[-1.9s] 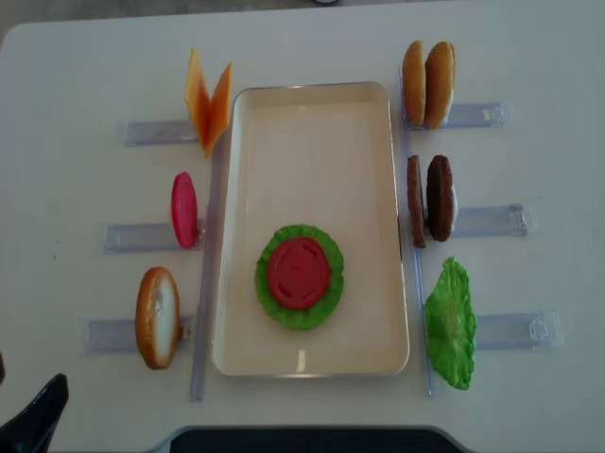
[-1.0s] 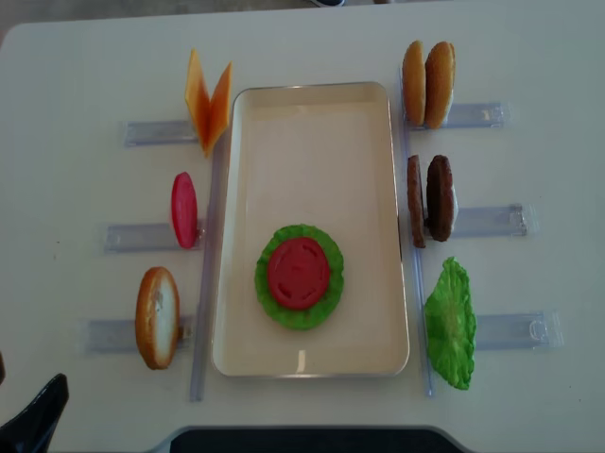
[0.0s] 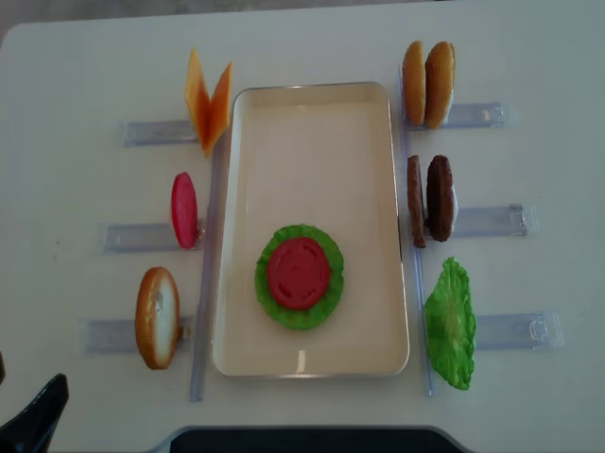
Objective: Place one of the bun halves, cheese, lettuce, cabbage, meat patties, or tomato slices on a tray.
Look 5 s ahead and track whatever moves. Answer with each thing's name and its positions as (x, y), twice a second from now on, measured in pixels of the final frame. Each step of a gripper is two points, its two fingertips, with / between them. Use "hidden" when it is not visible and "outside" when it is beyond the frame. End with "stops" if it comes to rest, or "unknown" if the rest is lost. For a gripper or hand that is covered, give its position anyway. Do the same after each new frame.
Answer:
right gripper: outside outside outside outside outside (525, 170)/(586, 171) (455, 148)/(517, 143) (394, 167)/(455, 159) (371, 191)/(431, 177) (377, 192)/(435, 175) (382, 198)/(437, 184)

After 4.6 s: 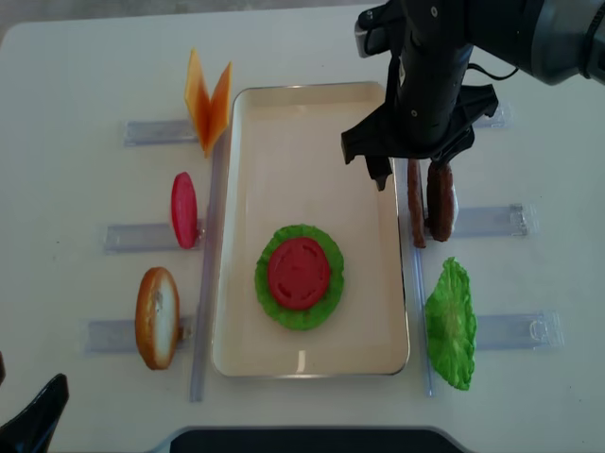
brown meat patty: (416, 201) (416, 201) (416, 201) (416, 201) (416, 201) (416, 201) (416, 201) (417, 201) (419, 201) (417, 194) (403, 155)
right gripper: (381, 189)/(438, 172) (383, 202)/(437, 189) (385, 215)/(436, 206) (385, 216)/(436, 209) (384, 203)/(439, 196) (376, 211)/(429, 203) (391, 202)/(431, 200) (400, 201)/(427, 198) (407, 201)/(425, 197) (407, 193)/(424, 189) (396, 149)/(410, 146)

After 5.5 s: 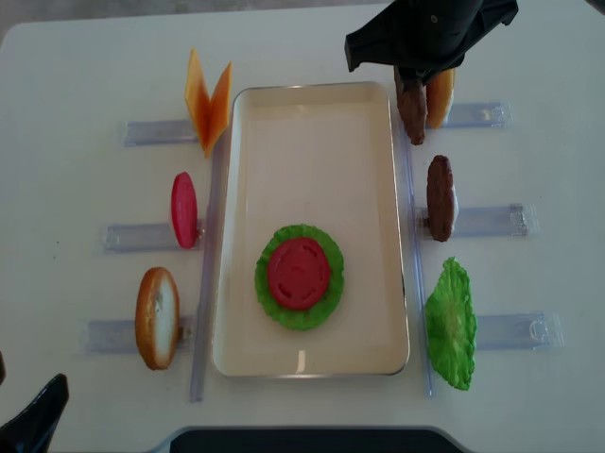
brown meat patty: (410, 97) (428, 86) (435, 82) (471, 62) (481, 37) (535, 54) (578, 123) (573, 168) (534, 199) (489, 221) (415, 215)
right gripper: (404, 89)/(418, 86) (421, 78)/(435, 75) (427, 73)/(442, 71) (464, 53)/(477, 49) (475, 25)/(486, 25) (535, 39)/(535, 43) (575, 105)/(573, 112) (570, 151)/(567, 159) (533, 184)/(531, 190) (490, 208)/(489, 214) (418, 201)/(419, 208)

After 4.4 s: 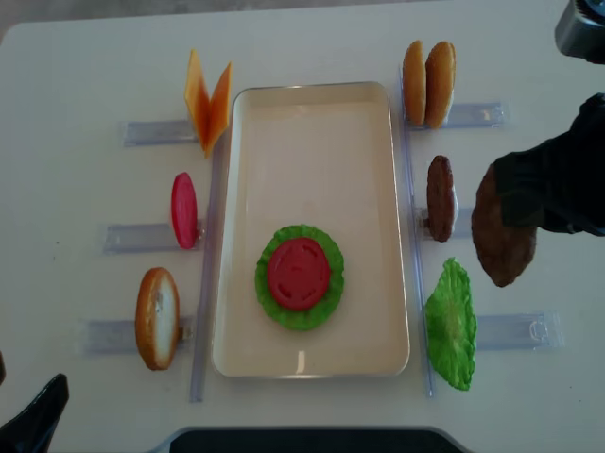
brown meat patty: (504, 223) (430, 216) (357, 210) (322, 212) (314, 219) (302, 225) (296, 241) (291, 259) (289, 266) (290, 263) (291, 261)
right gripper: (504, 210)/(503, 215) (433, 203)/(433, 209) (361, 196)/(363, 203) (327, 198)/(329, 205) (319, 205)/(320, 212) (307, 210)/(309, 218) (300, 227)/(302, 234) (294, 247)/(297, 253) (292, 254)/(295, 260) (294, 251)/(297, 257) (295, 249)/(298, 254)

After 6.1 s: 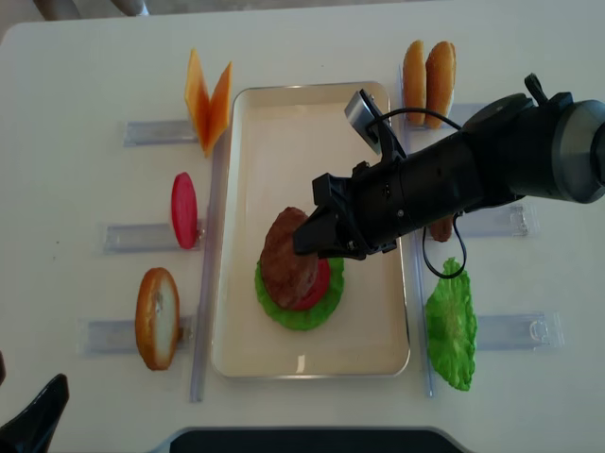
brown meat patty: (289, 259) (291, 262) (293, 266) (294, 266) (296, 265) (298, 267) (301, 270) stops
right gripper: (294, 244)/(297, 251) (296, 248)/(299, 255) (297, 252)/(300, 259) (298, 252)/(301, 258) (299, 250)/(301, 257) (299, 252)/(311, 261) (299, 254)/(324, 266) (305, 251)/(333, 261) (337, 216)/(362, 221) (411, 130)/(435, 142) (510, 91)/(525, 102)

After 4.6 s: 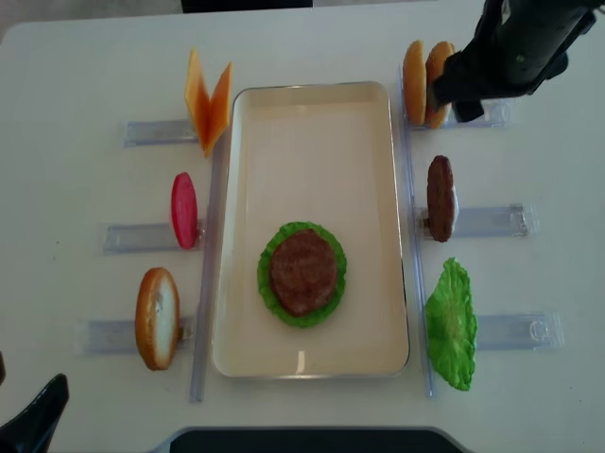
right gripper: (436, 101)/(459, 116) (539, 87)/(550, 97) (601, 78)/(603, 85) outside outside outside outside outside outside outside outside

